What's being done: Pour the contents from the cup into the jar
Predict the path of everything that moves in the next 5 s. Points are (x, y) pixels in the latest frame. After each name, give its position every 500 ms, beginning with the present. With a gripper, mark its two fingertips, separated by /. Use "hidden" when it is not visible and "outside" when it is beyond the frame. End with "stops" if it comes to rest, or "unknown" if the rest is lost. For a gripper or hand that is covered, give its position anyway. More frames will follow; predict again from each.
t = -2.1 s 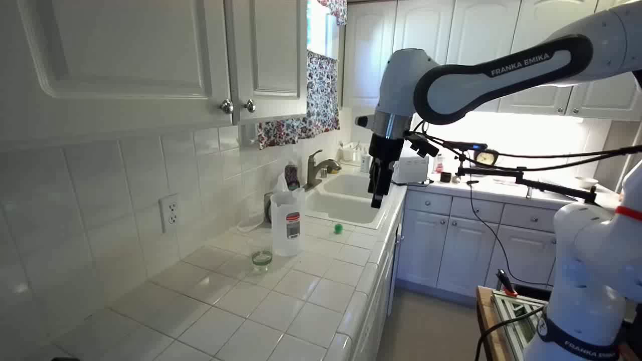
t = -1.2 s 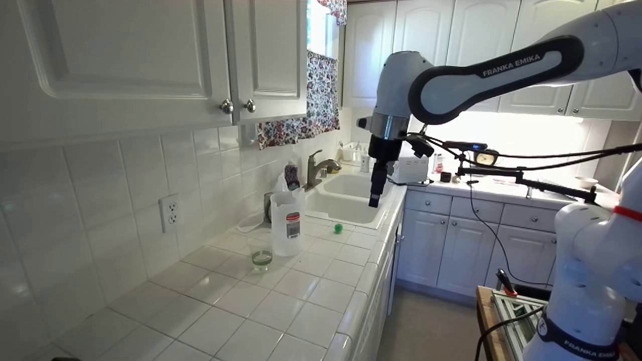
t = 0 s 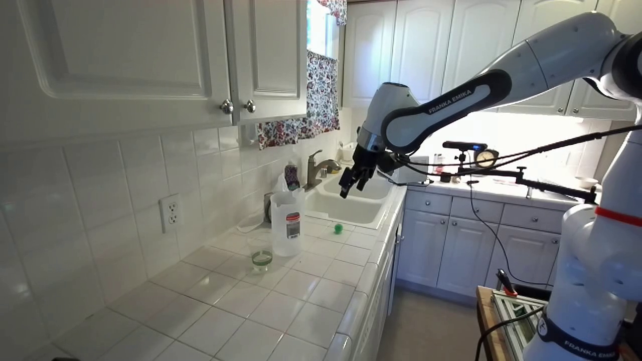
gripper: (358, 189)/(343, 196) (353, 192)/(337, 198) (337, 204)/(318, 208) (332, 210)/(310, 214) (324, 211)/(300, 212) (314, 225)/(289, 227) (306, 228)/(281, 231) (298, 231)/(274, 233) (291, 234)/(266, 236) (286, 236)/(262, 238) (276, 240)/(266, 241)

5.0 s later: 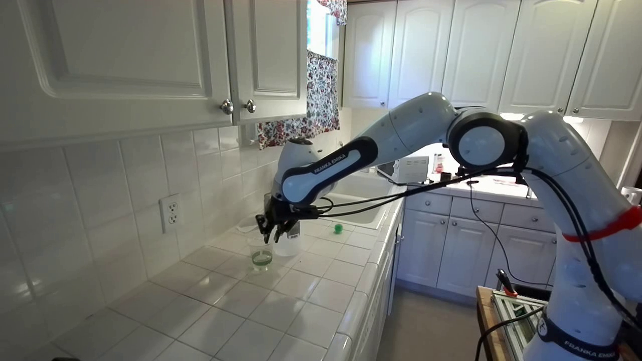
clear glass cup: (261, 253) (257, 254) (255, 252) (263, 247) (277, 241) (292, 234) (308, 226) (319, 217) (327, 207) (329, 200) (328, 194)
gripper: (276, 240)/(266, 241) (268, 241)/(266, 241) (265, 242)/(263, 242) (274, 231)/(272, 231) (288, 229)/(286, 229) (302, 221)/(301, 221) (318, 213)/(317, 212) (332, 202)/(330, 202) (341, 195)/(339, 194) (342, 192)/(340, 191) (342, 189)/(341, 188)

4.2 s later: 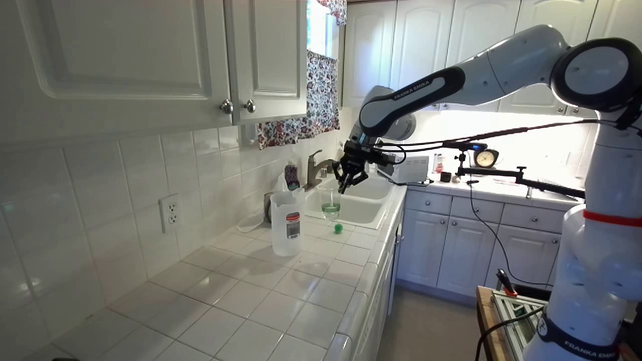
clear glass cup: (330, 204) (329, 198) (328, 192) (326, 186) (317, 186) (316, 183) (314, 182) (311, 181) (307, 180) (304, 179) (301, 178)
gripper: (342, 192)/(340, 192) (342, 192)/(340, 191) (343, 185)/(341, 184) (339, 177)/(337, 177) (325, 179)/(323, 178) (328, 177)/(326, 176) (325, 173)/(323, 173) (321, 171)/(319, 171) (316, 169)/(314, 169) (313, 166)/(311, 167) (310, 164)/(309, 165)

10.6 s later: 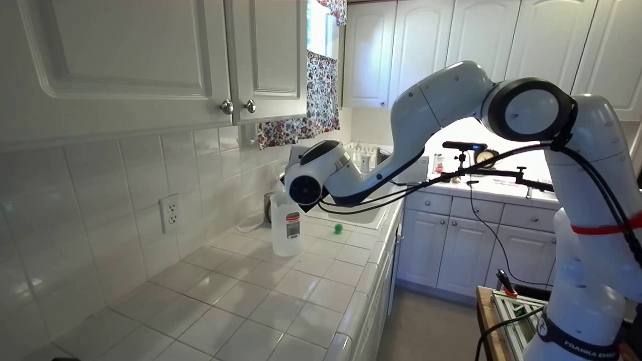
clear glass cup: (292, 179) (292, 180) (288, 181) (283, 182) (275, 184) (267, 190) (258, 203) (255, 221) (262, 239) (270, 246) (278, 253)
gripper: (295, 165)/(294, 166) (296, 167)/(294, 168) (296, 164)/(294, 165) (291, 166)/(289, 167) (281, 171)/(279, 172) (271, 178)/(270, 179) (263, 186)/(262, 187) (269, 211)/(268, 212) (272, 230)/(271, 231) (278, 234)/(276, 235) (286, 240)/(285, 241)

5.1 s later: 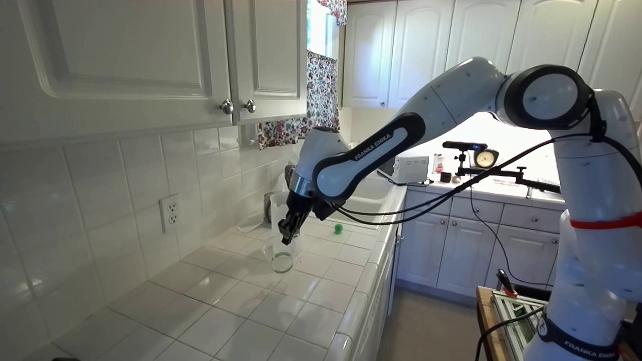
clear glass cup: (280, 255) (280, 261) (280, 267) (281, 272) (282, 276) stops
gripper: (286, 242)/(285, 242) (286, 246)/(285, 246) (287, 253)/(285, 253) (288, 258)/(287, 259) (288, 263)/(287, 264) (290, 263)/(287, 265) (293, 257)/(283, 264) (295, 231)/(281, 243) (309, 222)/(297, 235) (315, 216)/(303, 228) (314, 214)/(303, 227)

